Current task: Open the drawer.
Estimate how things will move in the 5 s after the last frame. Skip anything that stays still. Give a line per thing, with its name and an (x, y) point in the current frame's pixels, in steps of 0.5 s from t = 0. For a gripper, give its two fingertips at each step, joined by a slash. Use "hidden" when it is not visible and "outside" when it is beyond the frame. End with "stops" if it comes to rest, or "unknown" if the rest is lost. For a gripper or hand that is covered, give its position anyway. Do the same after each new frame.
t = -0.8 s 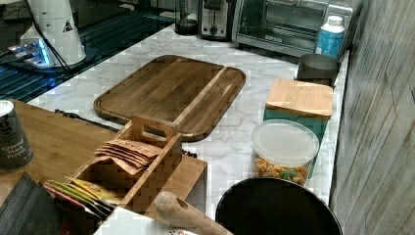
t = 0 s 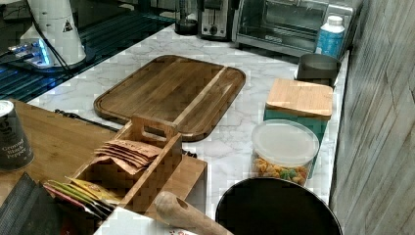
black robot gripper: outside outside (154, 95)/(189, 82) (151, 100)/(185, 88) (146, 109)/(177, 98) (140, 116)/(169, 107) (131, 119)/(163, 109) (124, 123)/(159, 113) (117, 129)/(155, 119) (110, 134)/(151, 124) (110, 137)/(152, 127)

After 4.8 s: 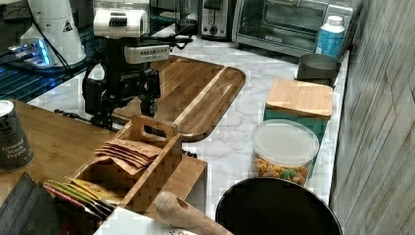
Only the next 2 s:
wooden drawer with black handle: (83, 173) (85, 171) (94, 162) (116, 143) (130, 131)
black robot gripper: (106, 138)/(149, 128) (116, 136)/(156, 125) (130, 128)/(166, 117) (151, 111)/(182, 101) (163, 101)/(192, 92)

